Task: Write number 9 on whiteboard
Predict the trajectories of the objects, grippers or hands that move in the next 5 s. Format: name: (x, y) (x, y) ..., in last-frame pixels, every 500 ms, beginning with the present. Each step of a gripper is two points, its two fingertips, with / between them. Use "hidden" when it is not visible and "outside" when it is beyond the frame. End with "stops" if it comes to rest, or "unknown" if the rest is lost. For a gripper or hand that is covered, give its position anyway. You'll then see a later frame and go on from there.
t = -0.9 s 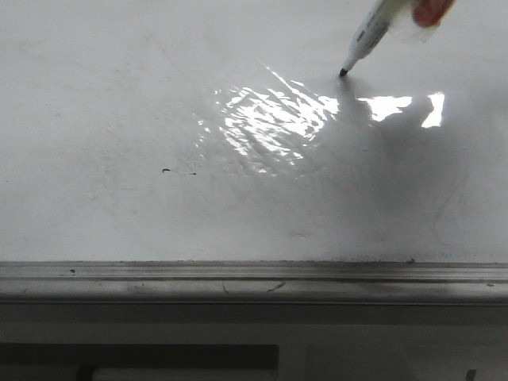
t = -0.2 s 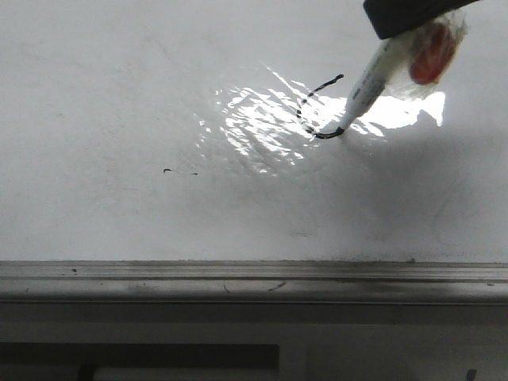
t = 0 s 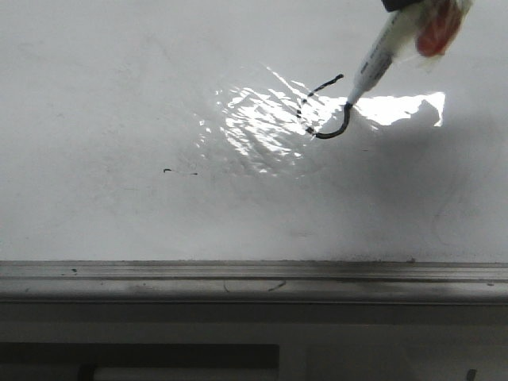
white marker with taped red magnet: (410, 18) (386, 0) (405, 173) (372, 101) (333, 44) (284, 54) (236, 66) (214, 86) (207, 41) (203, 79) (209, 94)
left gripper: outside outside outside outside (30, 109)/(66, 58) (123, 154)/(146, 93) (202, 169)/(192, 109) (195, 198)/(184, 147) (209, 105)/(187, 99) (214, 129)/(181, 133) (229, 137)/(197, 145)
right gripper: (385, 2)/(409, 0) outside (367, 154)/(395, 149) (341, 87)/(372, 75) (306, 34)/(341, 16) (250, 42)/(288, 21) (195, 51)/(237, 27) (118, 17)/(194, 0) outside outside outside

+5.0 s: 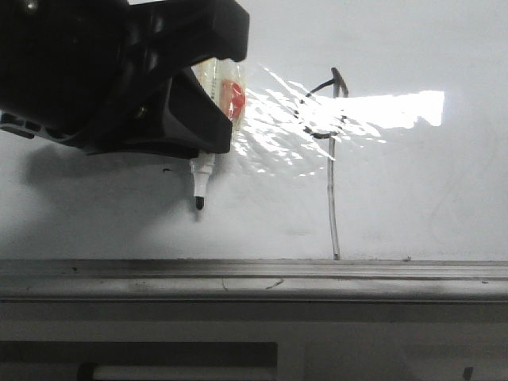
left gripper: (229, 137)/(197, 145) (249, 125)/(191, 144) (157, 69)/(95, 87) outside outside outside outside outside outside outside outside

